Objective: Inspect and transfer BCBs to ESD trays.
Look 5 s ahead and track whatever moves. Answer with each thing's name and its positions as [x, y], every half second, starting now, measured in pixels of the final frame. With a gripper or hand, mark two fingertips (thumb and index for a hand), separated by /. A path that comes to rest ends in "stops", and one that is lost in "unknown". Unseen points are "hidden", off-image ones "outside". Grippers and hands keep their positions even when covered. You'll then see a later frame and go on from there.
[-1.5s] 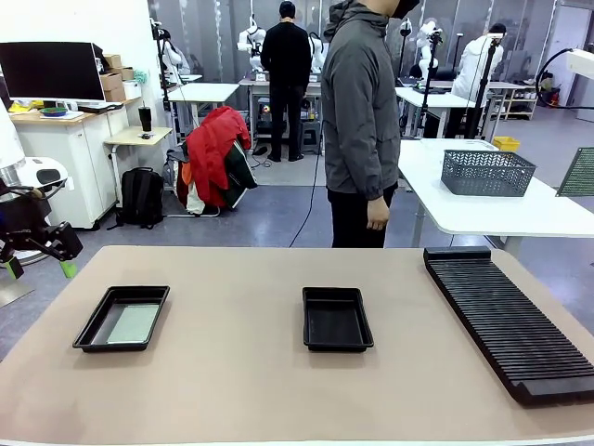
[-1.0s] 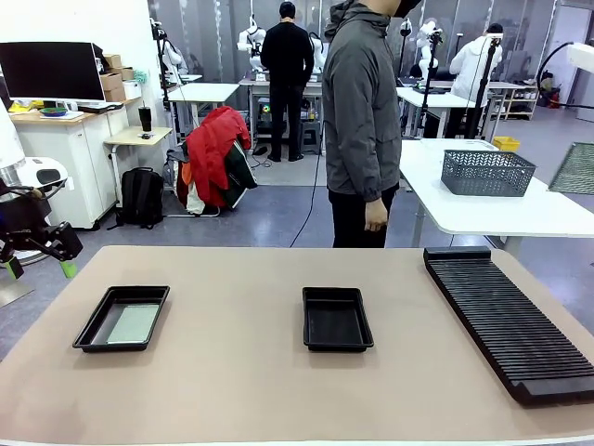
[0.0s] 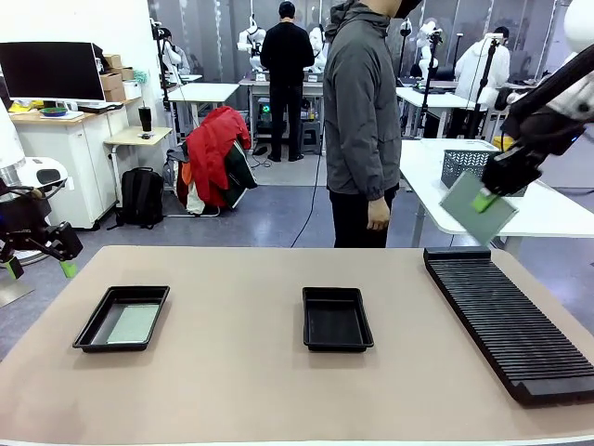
green circuit board: [479, 208] [430, 235] [382, 262] [347, 286] [337, 302] [333, 310] [330, 313] [330, 313] [331, 314] [334, 316] [335, 320]
human hand: [388, 221]/[381, 229] [388, 221]/[382, 229] [389, 221]/[382, 229] [389, 221]/[382, 229] [385, 222]/[379, 229] [379, 221]/[372, 229] [378, 220]/[372, 227] [381, 217]/[375, 225] [388, 209]/[382, 217] [389, 204]/[383, 212] [386, 204]/[381, 213]
robot's right gripper: [479, 209]/[478, 209] [413, 239]/[412, 239] [369, 264]/[368, 263] [343, 289]/[343, 288] [336, 303]/[336, 302] [331, 310]/[330, 310] [329, 314]/[329, 313] [329, 313]/[328, 312] [331, 314]/[327, 310] [343, 315]/[326, 301] [364, 306]/[330, 291]

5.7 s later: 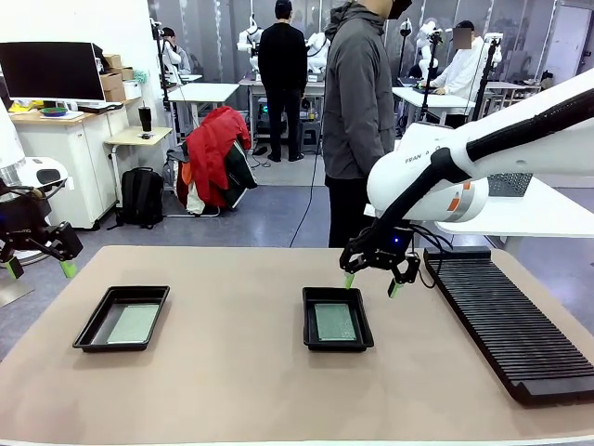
human hand: [386, 204]/[381, 213] [386, 204]/[381, 213] [386, 204]/[381, 213] [386, 206]/[381, 214] [385, 211]/[379, 218] [382, 216]/[376, 223] [381, 219]/[375, 226] [384, 219]/[378, 227] [384, 220]/[378, 227] [388, 220]/[382, 227] [392, 219]/[387, 227]
robot's left gripper: [71, 275]/[24, 276] [71, 275]/[24, 276] [71, 275]/[24, 276] [71, 275]/[24, 276] [71, 275]/[24, 276] [75, 274]/[28, 274] [136, 267]/[88, 273] [211, 262]/[163, 269] [268, 269]/[223, 274] [300, 285]/[257, 287] [316, 299]/[275, 299]
robot's right gripper: [388, 295]/[348, 286] [389, 295]/[349, 286] [389, 295]/[349, 286] [389, 295]/[349, 286] [389, 295]/[349, 286] [389, 294]/[350, 284] [410, 286]/[374, 269] [429, 289]/[397, 269] [439, 295]/[411, 273] [443, 302]/[419, 280] [444, 304]/[422, 282]

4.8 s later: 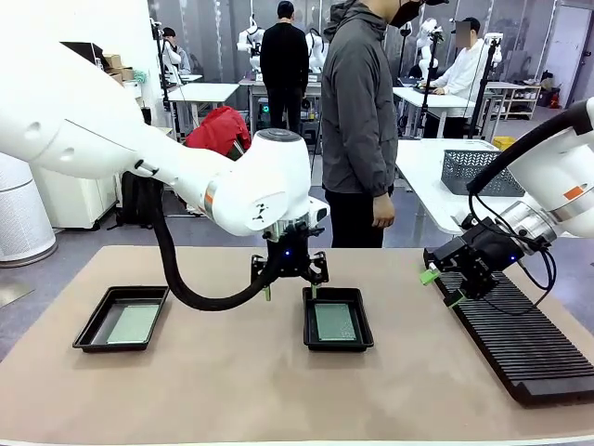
green circuit board: [335, 321] [335, 321] [335, 321] [335, 321] [335, 321] [335, 321] [331, 323] [331, 320] [324, 312] [306, 303] [267, 303]
black plastic tray: [336, 320] [336, 320] [336, 320] [336, 320] [336, 320] [336, 320] [332, 321] [332, 319] [323, 310] [303, 301] [264, 300]
robot's left gripper: [312, 294]/[270, 295] [320, 305]/[280, 304] [322, 313]/[283, 310] [319, 315]/[288, 313] [313, 316]/[293, 315] [306, 316]/[300, 316] [304, 315]/[303, 315] [304, 312]/[303, 312] [297, 304]/[296, 304] [278, 296]/[277, 296] [239, 296]/[238, 296]

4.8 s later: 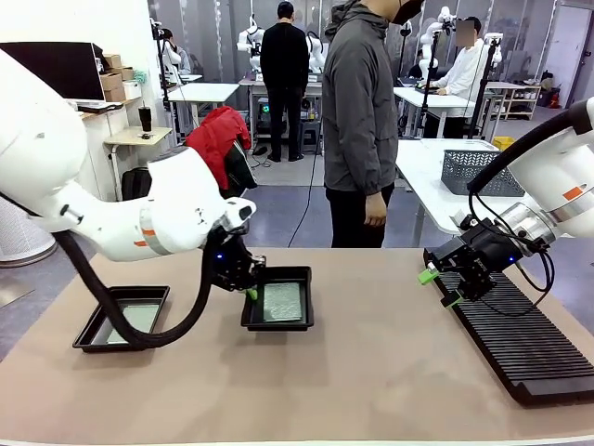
green circuit board: [282, 302] [244, 305] [212, 307] [210, 313] [208, 319] [206, 325] stops
black plastic tray: [279, 299] [240, 302] [207, 303] [205, 309] [203, 315] [200, 321] stops
human hand: [385, 217]/[379, 225] [388, 212]/[382, 219] [391, 205]/[385, 213] [392, 206]/[387, 214] [394, 206]/[389, 215] [395, 206]/[391, 216] [391, 205]/[386, 215] stops
robot's left gripper: [255, 295]/[254, 296] [215, 298]/[214, 298] [183, 299]/[182, 299] [174, 305]/[173, 306] [174, 313]/[173, 314] [178, 318]/[177, 318] [179, 318]/[177, 318] [189, 314]/[171, 318] [198, 301]/[162, 307] [186, 293]/[143, 294] [169, 286]/[121, 284]

